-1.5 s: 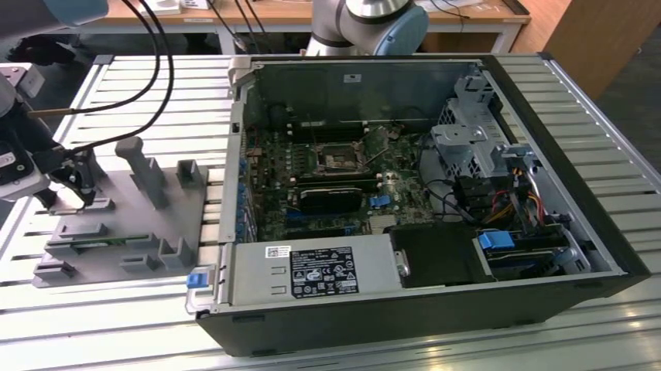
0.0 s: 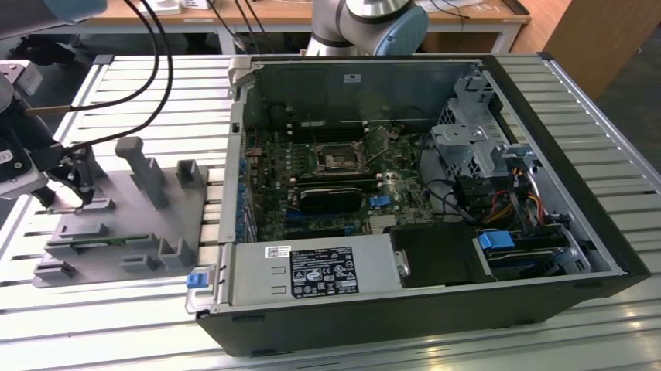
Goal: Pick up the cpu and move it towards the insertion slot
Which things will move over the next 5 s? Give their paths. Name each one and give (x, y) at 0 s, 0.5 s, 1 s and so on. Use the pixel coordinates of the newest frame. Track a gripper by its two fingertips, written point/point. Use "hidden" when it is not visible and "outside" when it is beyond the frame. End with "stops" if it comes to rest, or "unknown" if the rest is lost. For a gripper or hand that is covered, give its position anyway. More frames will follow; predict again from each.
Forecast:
square silver CPU: (65, 198) (65, 197) (64, 197) (64, 197) (63, 196) (62, 195) (61, 193) (59, 192) (57, 190) stops
gripper: (86, 199)/(53, 201) (86, 198)/(52, 200) (85, 197)/(51, 200) (84, 197)/(51, 199) (84, 196)/(50, 198) (83, 195)/(49, 197) (82, 194)/(47, 196) (80, 192)/(46, 195) (79, 190)/(44, 193) (77, 188)/(42, 191) (75, 187)/(40, 189)

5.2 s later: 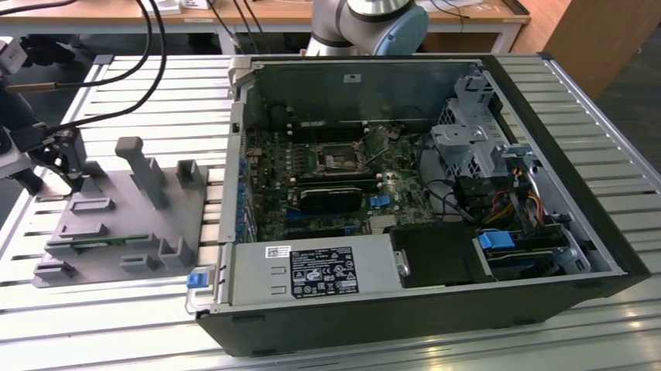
square silver CPU: (53, 187) (51, 185) (49, 182) (47, 180) (44, 177) (41, 174) (38, 171) (35, 168) (34, 166) (31, 163) (28, 160)
gripper: (75, 186)/(40, 188) (74, 185)/(38, 187) (71, 182)/(35, 184) (69, 179)/(32, 181) (66, 176)/(30, 179) (62, 171)/(25, 174) (60, 169)/(23, 172) (59, 168)/(21, 170) (57, 165)/(18, 167) (55, 163)/(16, 165) (52, 161)/(14, 163)

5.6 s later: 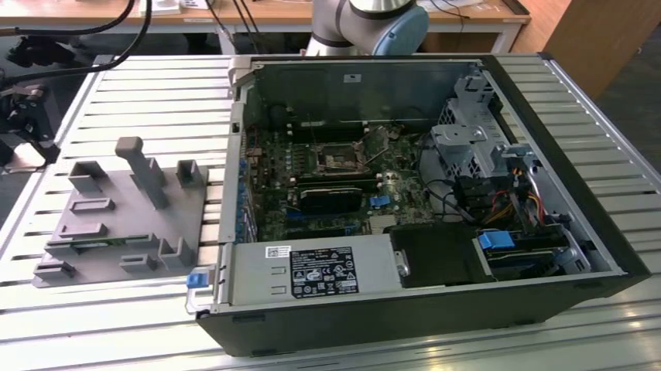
square silver CPU: (25, 158) (22, 154) (19, 151) (15, 147) (12, 143) (9, 139) (8, 137) (6, 135) (5, 133) stops
gripper: (50, 157)/(10, 159) (48, 155)/(8, 157) (44, 151)/(4, 153) (41, 146)/outside (37, 143)/outside (34, 139)/outside (33, 137)/outside (31, 135)/outside (30, 134)/outside stops

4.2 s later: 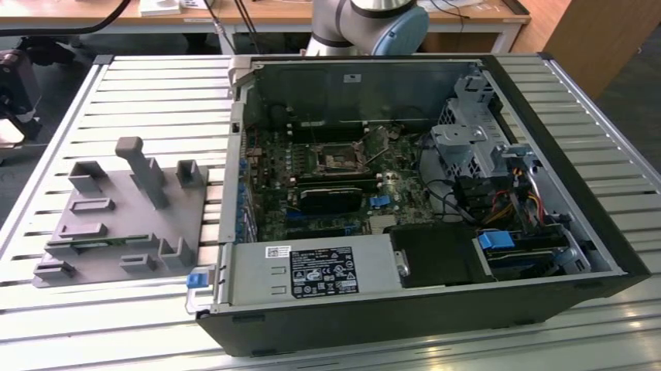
square silver CPU: (4, 132) (3, 130) (2, 129) (1, 127) (0, 125) (0, 123) (0, 121) (0, 118) (0, 116) stops
gripper: (29, 133)/outside (28, 132)/outside (26, 130)/outside (25, 128)/outside (23, 126)/outside (21, 124)/outside (19, 121)/outside (16, 118)/outside (13, 114)/outside (9, 109)/outside (9, 107)/outside

